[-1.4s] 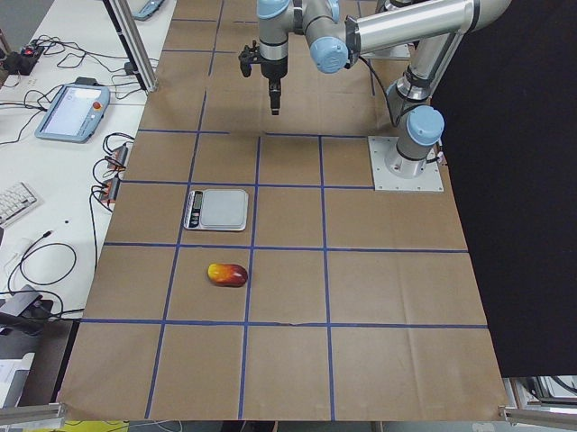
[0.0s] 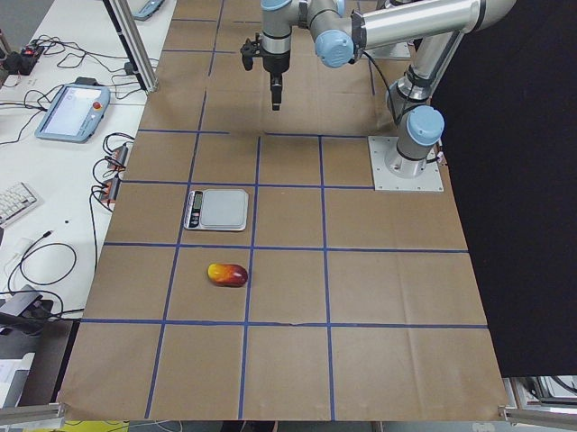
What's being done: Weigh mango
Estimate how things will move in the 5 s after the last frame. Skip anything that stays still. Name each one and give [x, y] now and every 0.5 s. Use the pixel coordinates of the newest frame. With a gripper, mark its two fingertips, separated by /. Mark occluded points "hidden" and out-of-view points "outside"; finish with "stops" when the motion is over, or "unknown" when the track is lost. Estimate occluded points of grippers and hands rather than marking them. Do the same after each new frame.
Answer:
red and yellow mango: [228, 274] [228, 274] [228, 274] [228, 274] [228, 274] [228, 274] [228, 274] [228, 274] [229, 275] [226, 263] [214, 218]
black robot gripper: [276, 110]/[276, 98] [277, 104]/[278, 93] [276, 111]/[277, 99] [275, 121]/[275, 108] [259, 159]/[260, 144] [233, 215]/[235, 198] [225, 247]/[227, 230] [218, 278]/[220, 259] [220, 288]/[222, 270] [221, 276]/[223, 259] [208, 228]/[211, 212]

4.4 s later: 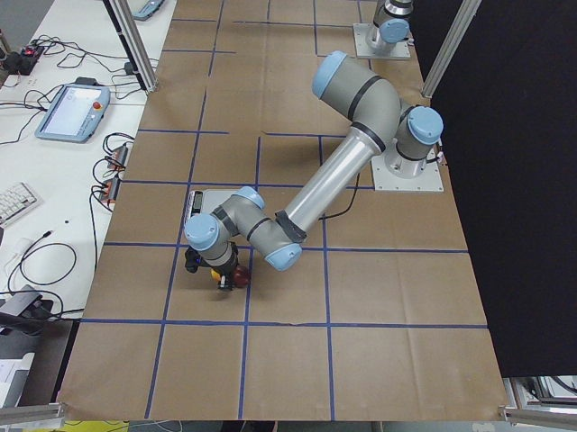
red and yellow mango: [230, 275] [216, 226] [217, 207] [220, 197] [218, 205] stops
black robot gripper: [225, 289]/[227, 272] [209, 236]/[212, 221] [212, 217]/[214, 202] [215, 206]/[218, 191] [213, 214]/[215, 200] [212, 216]/[215, 200] [213, 213]/[217, 196] [233, 157]/[236, 143] [253, 101]/[254, 89] [265, 84]/[266, 74] [274, 79]/[274, 68]

